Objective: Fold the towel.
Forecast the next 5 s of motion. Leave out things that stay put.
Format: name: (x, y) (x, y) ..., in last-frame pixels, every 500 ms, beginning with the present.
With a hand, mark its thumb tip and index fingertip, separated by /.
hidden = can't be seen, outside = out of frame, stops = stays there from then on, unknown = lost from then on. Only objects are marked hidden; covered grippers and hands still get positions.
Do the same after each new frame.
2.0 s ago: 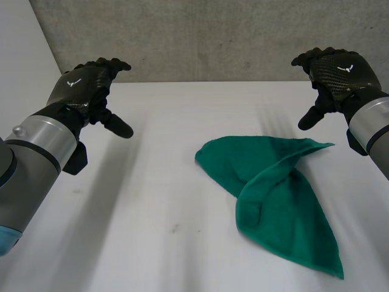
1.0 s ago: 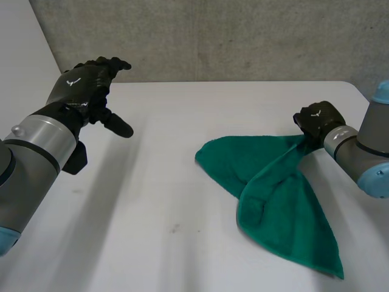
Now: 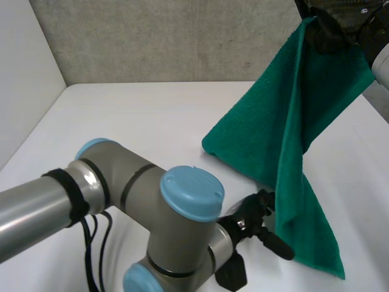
green towel: (295, 132) (308, 118) (244, 157) (214, 187) (211, 182) (208, 178) (207, 176) (207, 176) (208, 170) (216, 179) (215, 122)
left robot hand: (292, 256)/(284, 198) (297, 196)/(295, 175) (172, 133)/(177, 117) (150, 183)/(159, 164) (152, 201)/(166, 163) (153, 219)/(173, 162) (145, 212)/(177, 170) (146, 214)/(174, 182) (115, 193)/(134, 172) (78, 214)/(91, 193) (85, 104)/(91, 89)
right robot hand: (315, 43)/(309, 19) (337, 30)/(331, 6) (331, 110)/(319, 94) (303, 172)/(291, 159) (301, 183)/(289, 167) (299, 194)/(287, 176) (298, 200)/(286, 179) (298, 200)/(286, 179) (306, 194)/(294, 175) (343, 205)/(322, 182) (335, 91)/(322, 75)

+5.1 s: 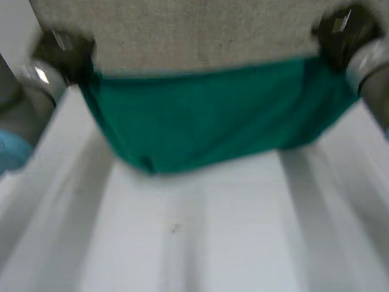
green towel: (215, 111) (190, 85) (203, 170) (203, 139) (191, 73) (209, 147) (212, 155) (220, 180) (221, 173) (218, 167) (218, 167)
left robot hand: (87, 82)/(91, 68) (70, 101)/(72, 86) (86, 203)/(91, 186) (89, 129)/(93, 115) (74, 86)/(78, 71) (88, 158)/(90, 144) (86, 172)/(89, 157) (86, 213)/(90, 196) (108, 161)/(108, 147) (123, 151)/(126, 106) (108, 155)/(112, 103)
right robot hand: (334, 69)/(322, 54) (318, 97)/(307, 78) (322, 204)/(305, 186) (327, 123)/(315, 108) (332, 84)/(324, 65) (317, 178)/(311, 164) (330, 196)/(321, 182) (361, 213)/(343, 197) (338, 161)/(324, 144) (327, 147)/(313, 108) (338, 162)/(320, 117)

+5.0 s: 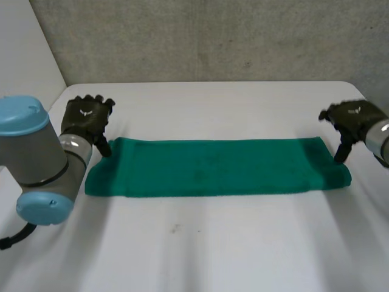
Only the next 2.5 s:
green towel: (218, 167) (218, 167) (219, 171) (220, 175) (223, 174) (204, 175)
left robot hand: (108, 155)/(112, 103) (106, 173)/(112, 123) (108, 177)/(115, 125) (118, 176)/(126, 122) (151, 174)/(164, 119) (148, 167)/(156, 111)
right robot hand: (338, 162)/(320, 117) (339, 178)/(331, 160) (253, 184)/(236, 166) (203, 182)/(177, 155) (269, 179)/(252, 148) (228, 194)/(206, 158)

